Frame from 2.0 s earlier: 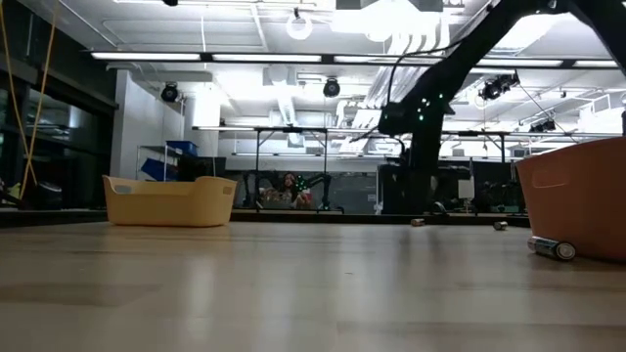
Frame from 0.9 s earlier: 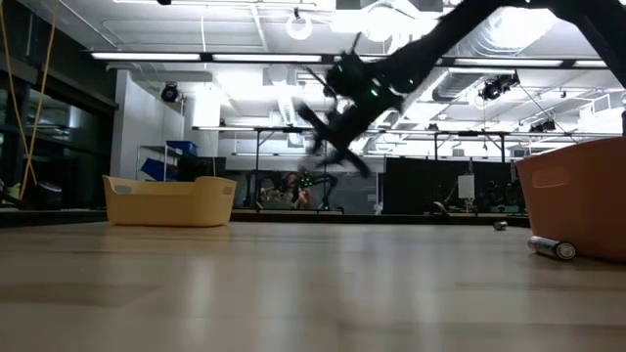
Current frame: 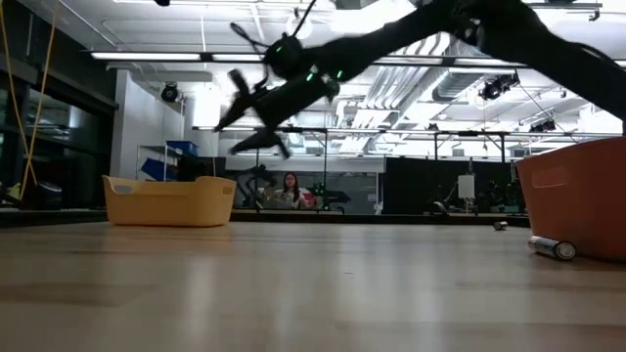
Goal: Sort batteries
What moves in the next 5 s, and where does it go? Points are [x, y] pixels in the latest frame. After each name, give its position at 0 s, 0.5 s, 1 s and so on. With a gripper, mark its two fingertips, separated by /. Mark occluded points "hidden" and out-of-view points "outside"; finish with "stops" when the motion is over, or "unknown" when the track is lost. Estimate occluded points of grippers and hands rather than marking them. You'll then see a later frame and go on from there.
black and silver battery: [500, 226] [500, 226] [500, 226] [500, 226] [438, 202] [302, 165] hidden hidden hidden hidden hidden
robot's right gripper: [218, 127]/[232, 146] [364, 147]/[383, 150] [479, 202]/[508, 204] [488, 227]/[518, 229] [472, 229]/[477, 229] [294, 153]/[296, 155] [211, 141]/[221, 152] [300, 147]/[318, 153] [504, 189]/[530, 191] [565, 222]/[593, 218] [564, 245]/[578, 243]

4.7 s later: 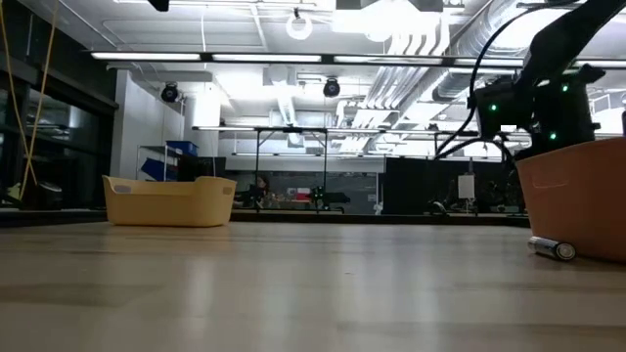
black and silver battery: hidden hidden [306, 133] [217, 126] hidden hidden hidden hidden hidden hidden hidden
black and silver battery: [552, 248] [552, 248] [552, 248] [552, 248] [552, 248] [552, 248] [552, 248] [535, 248] [511, 248] [487, 247] [448, 234]
orange plastic basket: [608, 199] [608, 199] [608, 199] [608, 199] [608, 199] [608, 199] [608, 199] [556, 202] [519, 204] [513, 204] [513, 204]
robot's left gripper: outside outside outside outside outside outside outside outside outside outside [221, 10]/outside
robot's right gripper: [575, 239]/[600, 233] [499, 223]/[502, 224] [305, 125]/[307, 128] [209, 116]/[217, 129] [312, 144]/[329, 155] [457, 110]/[488, 143] outside outside [585, 203]/[585, 203] [459, 220]/[492, 231] [456, 278]/[497, 274]

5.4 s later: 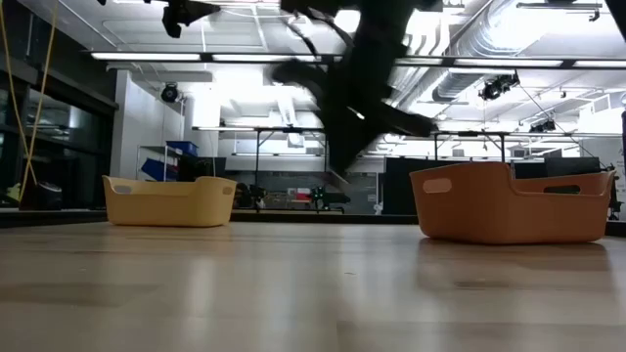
black and silver battery: [336, 180] [224, 131] hidden hidden hidden hidden hidden hidden hidden hidden hidden
orange plastic basket: [513, 204] [513, 204] [513, 204] [513, 204] [513, 204] [513, 204] [513, 204] [513, 204] [523, 205] stops
robot's left gripper: [220, 7]/outside outside outside [153, 4]/outside [164, 43]/[164, 43] [177, 77]/[177, 77] [177, 73]/[177, 73] [177, 75]/[177, 75] [170, 77]/[170, 77] [170, 82]/[170, 82] [170, 88]/[170, 88]
robot's right gripper: [335, 189]/[340, 191] [225, 130]/[227, 132] [193, 122]/[211, 141] [291, 97]/[302, 104] [422, 47]/[422, 47] [518, 61]/[518, 61] [448, 100]/[448, 100] [464, 136]/[464, 136] [500, 194]/[500, 194] [493, 60]/[493, 61] [490, 94]/[490, 95]

